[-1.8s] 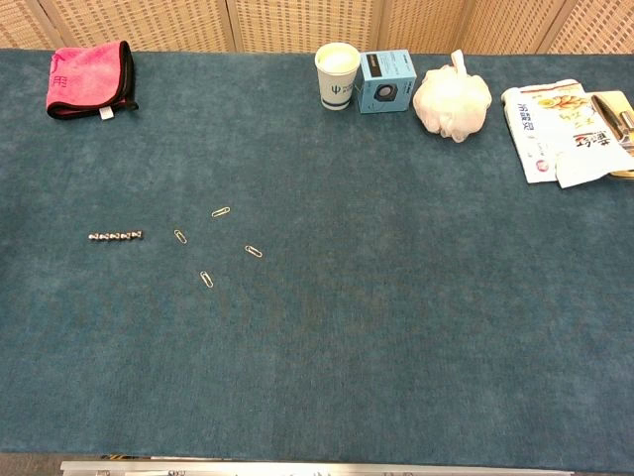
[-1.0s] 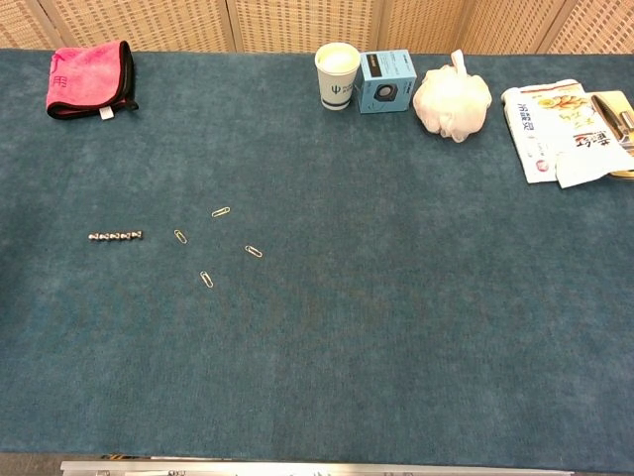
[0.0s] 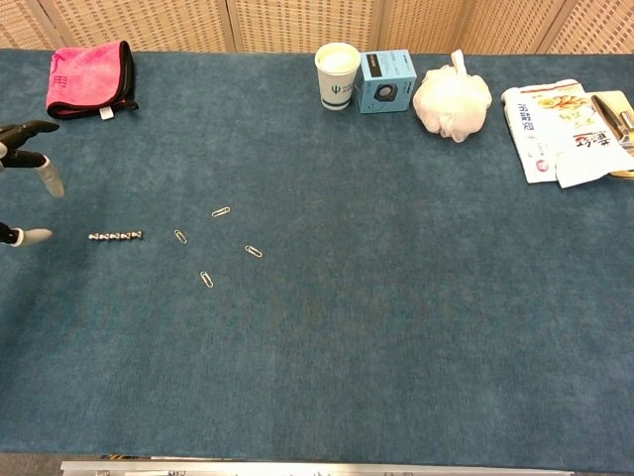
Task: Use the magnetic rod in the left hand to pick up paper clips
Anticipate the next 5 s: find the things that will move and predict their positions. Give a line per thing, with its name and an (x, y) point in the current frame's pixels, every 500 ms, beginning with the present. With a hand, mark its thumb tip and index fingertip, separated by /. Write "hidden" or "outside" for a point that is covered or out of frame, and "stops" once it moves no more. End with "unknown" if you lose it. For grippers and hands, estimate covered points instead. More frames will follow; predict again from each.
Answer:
left robot hand: (50, 234)/(60, 194) (58, 224)/(74, 197) (62, 230)/(81, 196) (62, 231)/(80, 196) (62, 233)/(81, 198) (68, 236)/(87, 202) (75, 240)/(94, 207) (80, 243)/(97, 213) (81, 242)/(93, 219) (94, 244)/(103, 221) (96, 243)/(104, 221)

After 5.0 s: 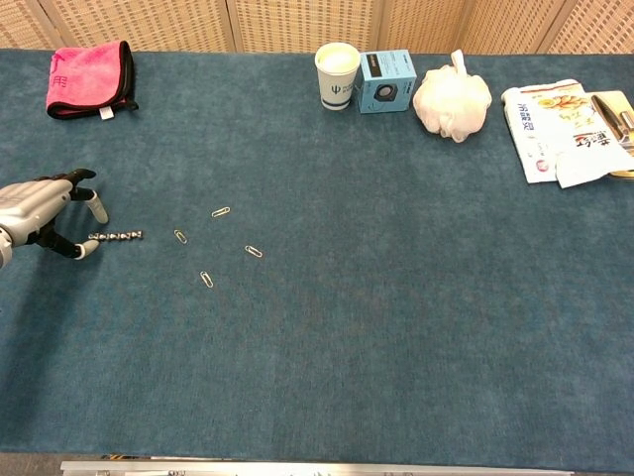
silver segmented magnetic rod: (116, 236) (116, 236) (116, 236) (116, 237) (116, 231) (116, 225) (119, 230) (126, 237) (137, 231) (147, 229) (156, 232)
left robot hand: (96, 243)/(104, 221) (96, 243)/(101, 225) (97, 243)/(98, 230) (98, 244)/(96, 233) (99, 242)/(95, 235) (97, 238)/(93, 231) (97, 239)/(94, 232) (101, 242)/(100, 234) (113, 235)/(111, 227) (123, 232)/(121, 224) (133, 236)/(131, 227)

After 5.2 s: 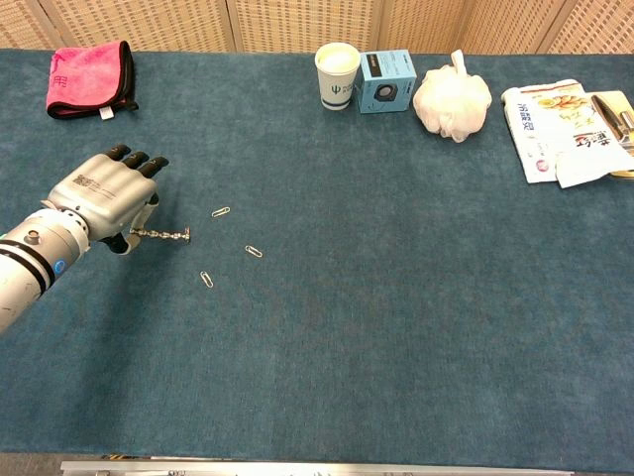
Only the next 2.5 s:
silver segmented magnetic rod: (160, 234) (179, 218) (195, 211) (199, 210) (156, 210) (99, 236)
metal paper clip: (187, 235) (208, 218) (222, 212) (224, 210) (184, 207) (128, 231)
metal paper clip: (221, 212) (221, 212) (221, 212) (221, 217) (182, 213) (126, 238)
left robot hand: (138, 238)/(136, 229) (157, 221)/(155, 213) (174, 213)/(172, 204) (177, 212)/(176, 203) (132, 216)/(130, 207) (69, 234)/(71, 218)

